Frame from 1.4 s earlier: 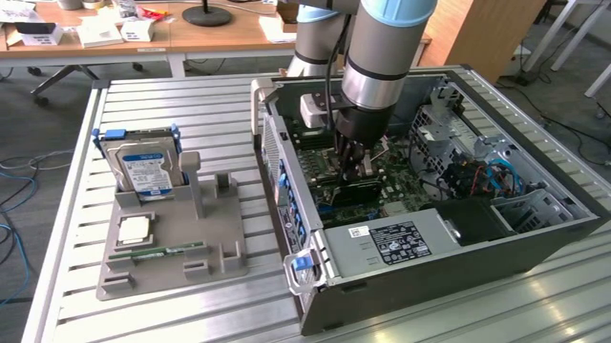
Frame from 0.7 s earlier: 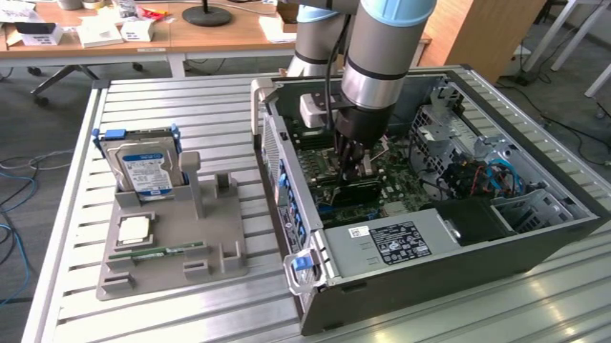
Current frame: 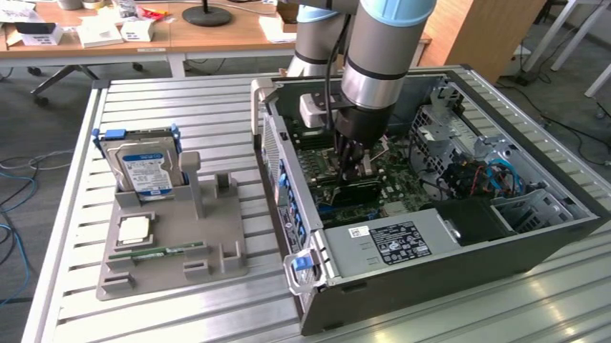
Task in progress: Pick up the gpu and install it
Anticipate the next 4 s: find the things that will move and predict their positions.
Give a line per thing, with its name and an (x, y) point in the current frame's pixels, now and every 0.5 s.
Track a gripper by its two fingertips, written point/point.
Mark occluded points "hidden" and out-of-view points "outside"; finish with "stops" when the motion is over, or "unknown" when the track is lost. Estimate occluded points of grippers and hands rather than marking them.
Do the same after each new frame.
gripper: (343, 183)/(343, 183) (343, 183)/(343, 183) (343, 182)/(343, 183) (343, 182)/(343, 182) (343, 179)/(344, 180) (345, 176)/(345, 176) (345, 174)/(345, 174) stops

